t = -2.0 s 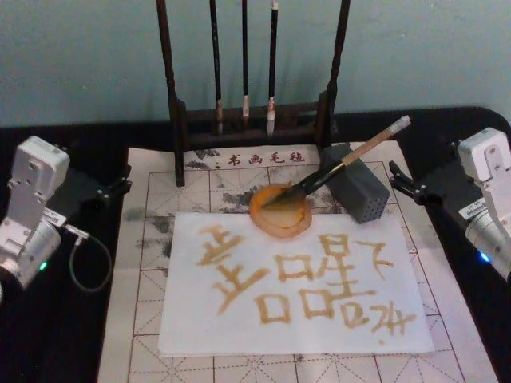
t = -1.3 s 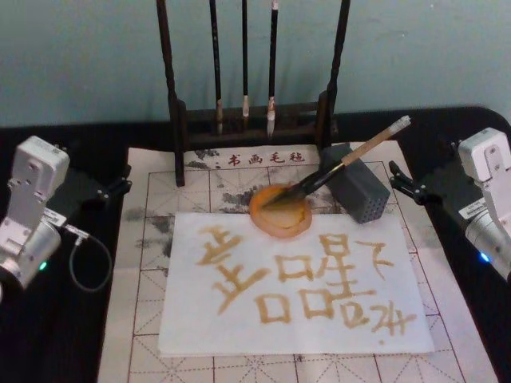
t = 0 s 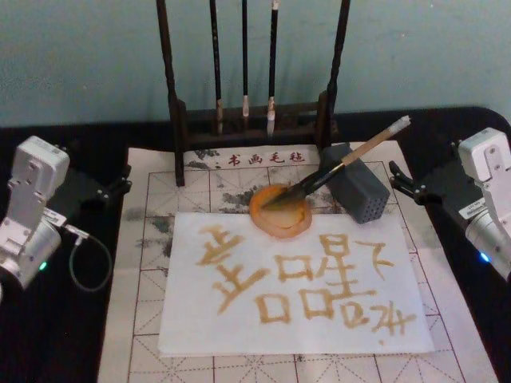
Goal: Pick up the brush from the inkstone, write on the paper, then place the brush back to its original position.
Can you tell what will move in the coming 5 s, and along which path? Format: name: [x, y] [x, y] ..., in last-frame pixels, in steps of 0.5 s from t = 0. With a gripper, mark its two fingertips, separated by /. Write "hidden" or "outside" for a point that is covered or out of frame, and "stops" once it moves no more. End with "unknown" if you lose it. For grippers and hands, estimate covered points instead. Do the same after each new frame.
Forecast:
robot's right gripper: [393, 162]/[439, 137] [393, 163]/[439, 137] [393, 163]/[439, 137] [391, 164]/[437, 139] [388, 161]/[428, 154] [383, 145]/[411, 158] [372, 136]/[397, 158] [363, 128]/[388, 151] [355, 125]/[380, 148] stops

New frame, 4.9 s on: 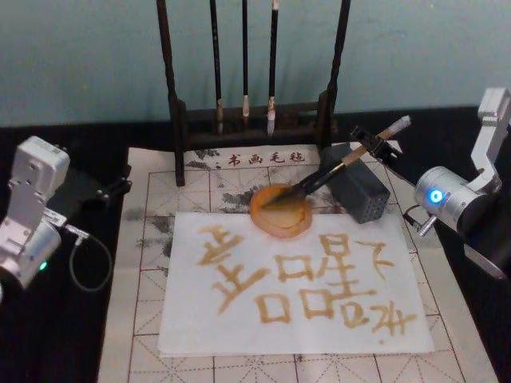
large wooden-handled calligraphy brush: [334, 168] [334, 168] [334, 168] [334, 167] [334, 167] [339, 156] [345, 146] [357, 149] [377, 162] [396, 179] [397, 186]
robot's right gripper: [351, 126]/[377, 148] [352, 126]/[376, 147] [357, 131]/[371, 143] [362, 135]/[367, 140] [362, 135]/[367, 140] [363, 122]/[369, 127] [362, 109]/[369, 111] [367, 101]/[375, 100] [384, 121]/[392, 118] [402, 142]/[411, 137] [399, 152]/[409, 146]

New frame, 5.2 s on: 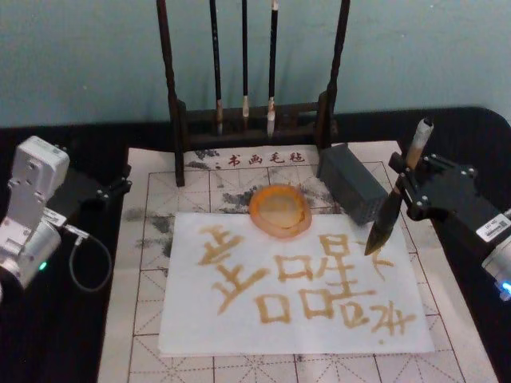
large wooden-handled calligraphy brush: [397, 189] [394, 192] [392, 197] [394, 206] [398, 215] [401, 225] [409, 211] [410, 181] [386, 165] [358, 151] [338, 144]
robot's right gripper: [396, 155]/[406, 149] [391, 159]/[401, 153] [389, 164]/[399, 158] [390, 179]/[400, 172] [392, 190]/[402, 183] [396, 199]/[405, 190] [406, 184]/[416, 176] [417, 138]/[427, 134] [389, 113]/[396, 114] [363, 104]/[369, 109] [366, 107]/[370, 113]

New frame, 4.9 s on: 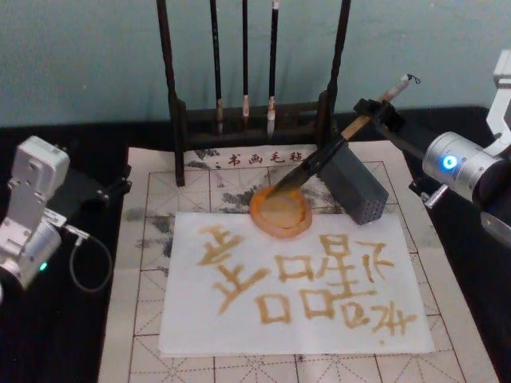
large wooden-handled calligraphy brush: [337, 141] [340, 151] [340, 156] [333, 160] [330, 163] [331, 165] [332, 169] stops
robot's right gripper: [363, 104]/[368, 110] [368, 117]/[373, 123] [366, 125]/[371, 131] [359, 130]/[364, 136] [358, 134]/[363, 140] [359, 134]/[363, 141] [352, 126]/[367, 146] [349, 122]/[371, 151] [353, 125]/[376, 154] [371, 154]/[400, 174] [361, 178]/[402, 174]

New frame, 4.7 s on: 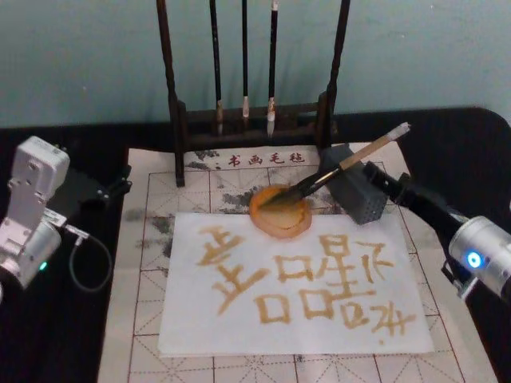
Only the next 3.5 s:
robot's right gripper: [369, 165]/[404, 175] [355, 190]/[398, 178] [351, 201]/[396, 181] stops

